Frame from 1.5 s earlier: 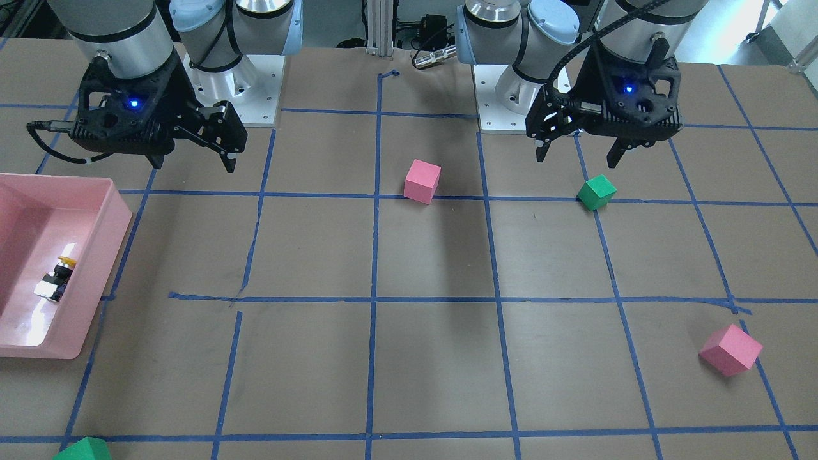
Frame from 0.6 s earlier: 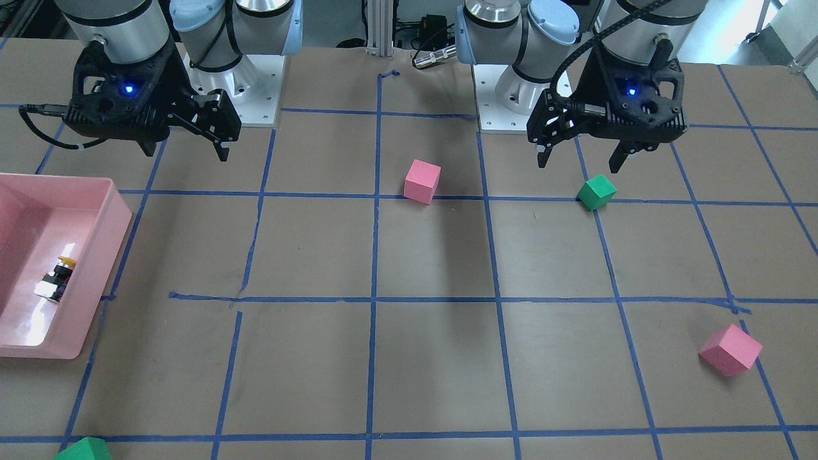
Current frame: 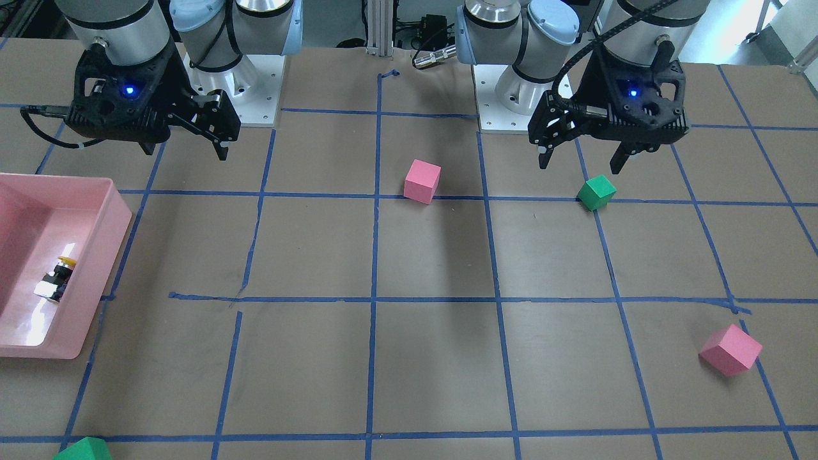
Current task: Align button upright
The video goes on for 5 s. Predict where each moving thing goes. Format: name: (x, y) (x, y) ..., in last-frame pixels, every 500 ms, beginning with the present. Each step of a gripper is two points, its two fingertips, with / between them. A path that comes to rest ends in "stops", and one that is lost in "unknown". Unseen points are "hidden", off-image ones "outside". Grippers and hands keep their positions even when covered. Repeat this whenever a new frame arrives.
robot's right gripper: (220, 157)/(153, 152) (214, 160)/(148, 154) (141, 179)/(74, 175) (55, 229)/outside (38, 256)/outside (48, 263)/outside (67, 265)/(22, 263) (76, 267)/(33, 265) (83, 271)/(43, 268) (74, 271)/(58, 269) (46, 259)/(37, 258)

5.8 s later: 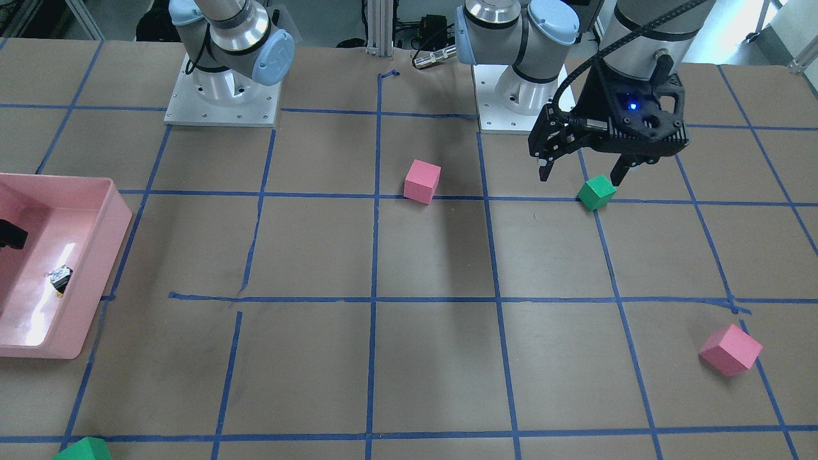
robot's right gripper: (9, 248)/(5, 248) (30, 253)/(10, 255) (46, 258)/outside (48, 261)/outside (40, 275)/outside (29, 280)/outside (25, 279)/outside (29, 292)/outside (42, 309)/outside (50, 314)/(12, 294) (54, 314)/(16, 294)

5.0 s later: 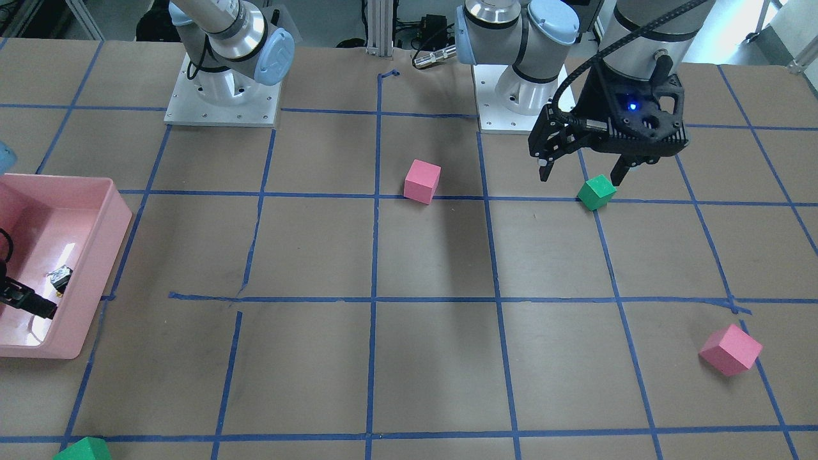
robot's right gripper: (54, 314)/(16, 294) (54, 308)/(6, 299) (53, 298)/outside (52, 292)/outside (50, 287)/outside (60, 280)/(11, 314) (62, 275)/(16, 310) (66, 273)/(21, 309) (78, 267)/(36, 303) (83, 264)/(44, 300) (92, 260)/(55, 294)

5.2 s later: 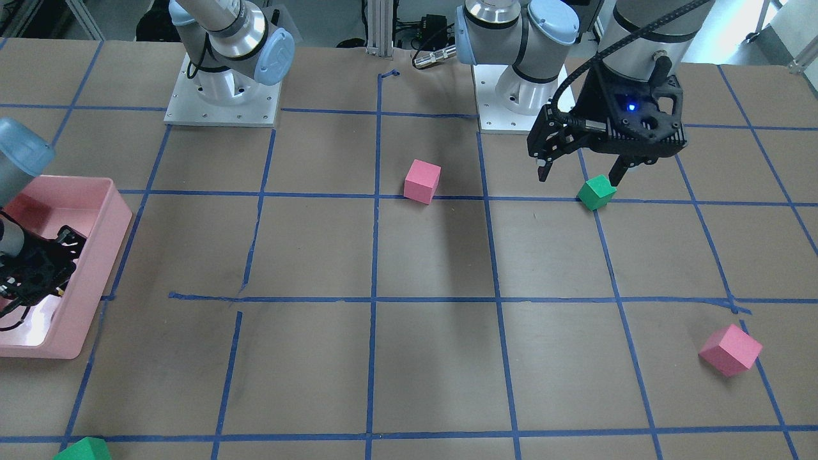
yellow-capped push button: (59, 279) (56, 280) (53, 282) (78, 291) (110, 301) (165, 315) (253, 329) (286, 323) (309, 322) (327, 321) hidden
robot's left gripper: (608, 181)/(544, 178) (608, 181)/(544, 177) (608, 181)/(544, 177) (609, 181)/(544, 177) (609, 181)/(544, 177) (609, 181)/(545, 177) (606, 181)/(542, 178) (601, 181)/(538, 178) (595, 192)/(534, 188) (588, 208)/(528, 205) (584, 212)/(525, 209)
robot's right gripper: (92, 259)/(55, 292) (76, 265)/(58, 279) (56, 261)/(35, 275) (20, 255)/outside (55, 261)/(27, 273) (186, 290)/(160, 303) (240, 308)/(227, 329) (262, 320)/(266, 342) (294, 328)/(311, 343) (311, 345)/(335, 351) (348, 352)/(371, 353)

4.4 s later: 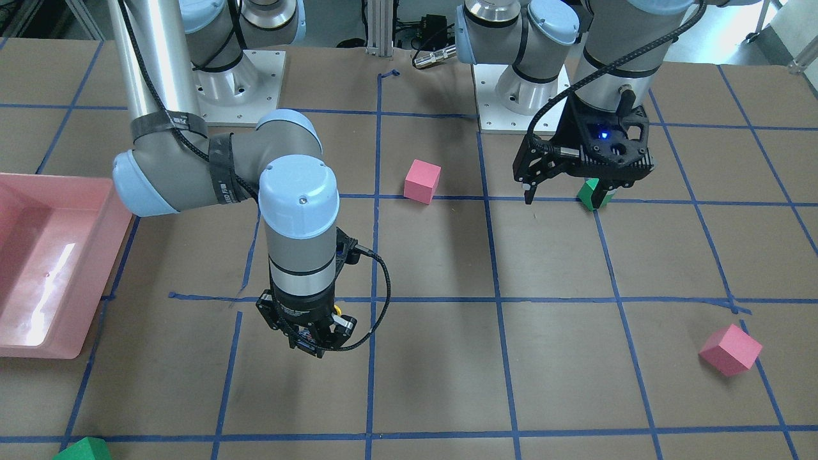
yellow-capped push button: (327, 321) hidden hidden hidden hidden (394, 331) stops
robot's left gripper: (589, 205)/(529, 202) (585, 210)/(526, 207) (580, 218)/(522, 216) (571, 226)/(515, 224) (547, 229)/(494, 227) (526, 231)/(475, 228) (505, 236)/(456, 232) (484, 248)/(436, 243) (471, 265)/(424, 258) (463, 282)/(416, 273) (448, 294)/(401, 286)
robot's right gripper: (303, 343)/(326, 351) (343, 351)/(366, 353) (374, 350)/(395, 349) (382, 342)/(410, 337) (367, 310)/(417, 306) (315, 283)/(363, 303) (231, 293)/(226, 341) (214, 282)/(149, 319) (183, 260)/(105, 274) (185, 244)/(114, 246) (192, 228)/(126, 220)

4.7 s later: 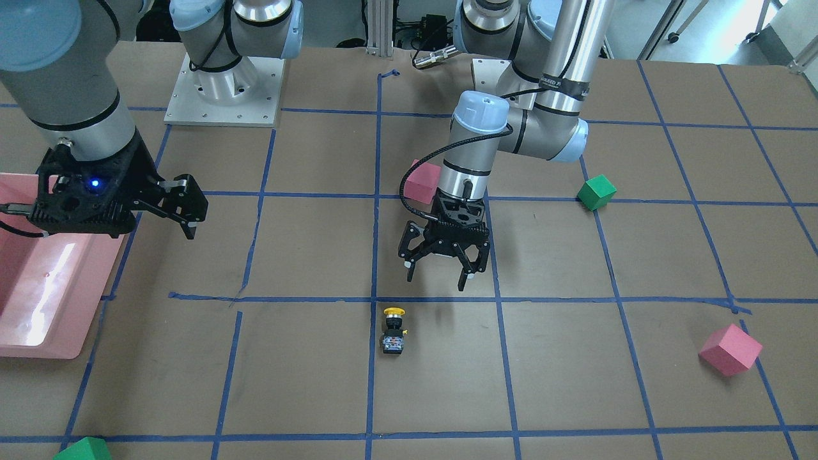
robot's left gripper: (458, 287)/(412, 279) (442, 299)/(395, 290) (427, 311)/(381, 303) (420, 326)/(375, 319) (415, 325)/(371, 318) (412, 324)/(368, 317) (409, 326)/(372, 320) (405, 326)/(376, 321) (404, 328)/(376, 323) (401, 329)/(381, 325) (403, 331)/(382, 328)
robot's right gripper: (190, 235)/(121, 233) (192, 225)/(128, 216) (201, 193)/(138, 183) (215, 180)/(153, 172) (227, 172)/(167, 168) (196, 183)/(132, 175) (199, 187)/(137, 180) stops

